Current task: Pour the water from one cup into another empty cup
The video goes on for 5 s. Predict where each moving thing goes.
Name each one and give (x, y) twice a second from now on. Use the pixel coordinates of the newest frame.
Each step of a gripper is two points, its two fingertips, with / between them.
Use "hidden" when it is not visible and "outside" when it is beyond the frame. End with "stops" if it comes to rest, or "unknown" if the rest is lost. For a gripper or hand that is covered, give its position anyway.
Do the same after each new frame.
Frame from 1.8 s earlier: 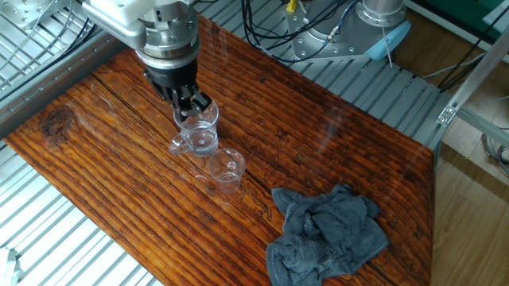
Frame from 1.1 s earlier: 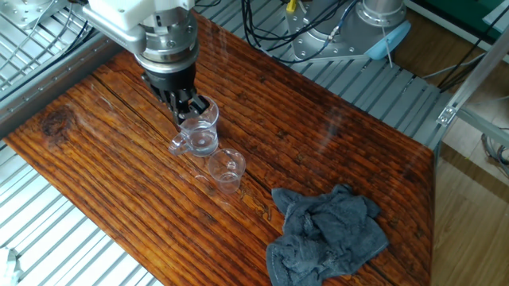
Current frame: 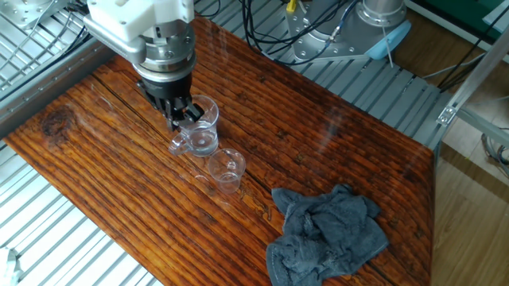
gripper: (174, 123)/(174, 123) (171, 122)/(171, 122) (184, 128)/(170, 119) (174, 134)/(161, 126) (167, 145)/(155, 136) (175, 150)/(162, 138) (177, 147)/(165, 136) (181, 144)/(169, 134) (183, 145)/(172, 136) stops

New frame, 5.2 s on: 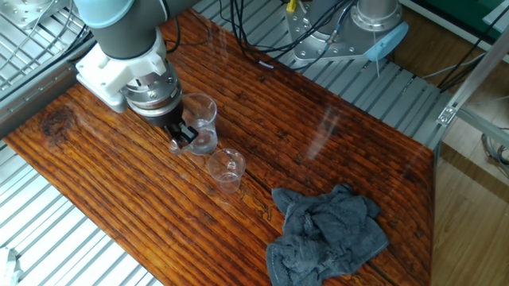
clear mug with handle: (196, 126) (195, 124) (193, 121) (190, 116) (189, 115) (198, 120) (211, 132) (217, 141) (220, 150) (221, 153) (219, 145)
gripper: (184, 143)/(176, 136) (179, 138)/(179, 138) (178, 133)/(178, 133) (170, 127)/(170, 127) (177, 129)/(176, 129) (185, 131)/(185, 131) (200, 140)/(200, 140) (210, 151)/(210, 151) (212, 156)/(211, 156) (212, 159)/(211, 159) (211, 150)/(211, 150)

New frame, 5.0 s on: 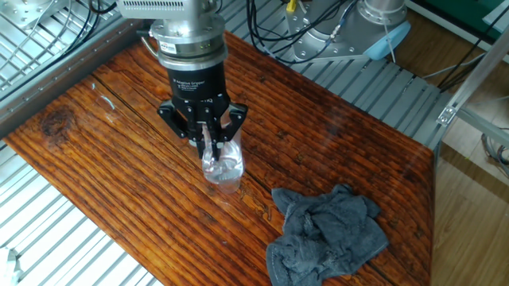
clear mug with handle: (219, 145) (222, 145) (224, 157) (224, 177) (222, 180) (222, 176) (221, 172) (225, 179) (227, 186) stops
gripper: (211, 151)/(211, 151) (215, 149)/(214, 149) (216, 161)/(216, 161) (215, 184)/(215, 184) (213, 190)/(213, 190) (214, 186)/(213, 186) (213, 182)/(212, 182) (218, 185)/(217, 185) (223, 195)/(223, 195) (226, 198)/(225, 198) (229, 200)/(228, 200)

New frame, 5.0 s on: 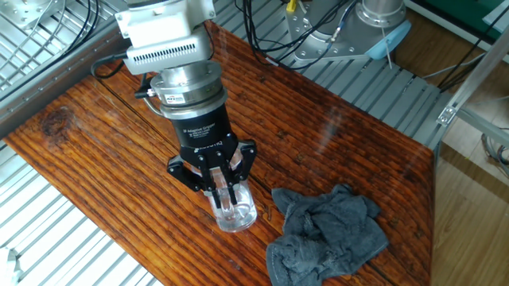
clear mug with handle: (228, 190) (231, 189) (234, 197) (237, 199) (242, 196) (243, 190) (241, 187) (243, 185) (242, 183) (242, 180) (242, 176)
gripper: (229, 200)/(228, 200) (233, 198)/(232, 199) (235, 206)/(235, 206) (239, 210)/(238, 210) (250, 207)/(250, 208) (249, 198)/(248, 198) (247, 194)/(246, 194) (250, 189)/(249, 189) (250, 183)/(249, 184) (249, 179)/(249, 180) (249, 174)/(249, 174)

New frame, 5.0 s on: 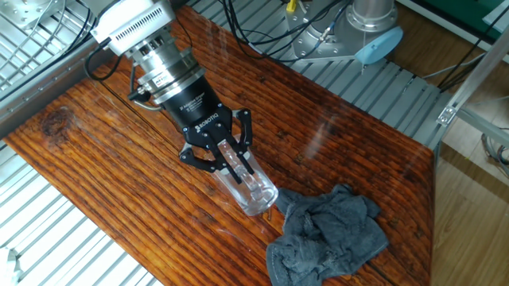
gripper: (250, 173)/(249, 173) (250, 169)/(250, 169) (252, 170)/(251, 170) (252, 175)/(251, 175) (253, 177)/(252, 177) (252, 172)/(251, 172) (251, 169)/(251, 169) (253, 166)/(252, 167) (253, 165)/(253, 165) (254, 161)/(253, 161) (254, 159)/(254, 159)

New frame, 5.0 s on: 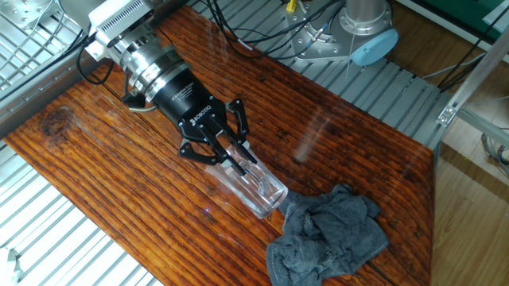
clear mug with handle: (246, 177) (245, 176) (240, 175) (237, 174) (236, 176) (229, 189) (226, 209) (225, 215) (225, 210) stops
gripper: (254, 159)/(253, 160) (254, 157)/(253, 158) (248, 163)/(248, 163) (243, 172)/(243, 172) (242, 178)/(242, 178) (238, 189)/(237, 189) (233, 208)/(233, 208) (236, 226)/(235, 227) (237, 224)/(236, 224) stops

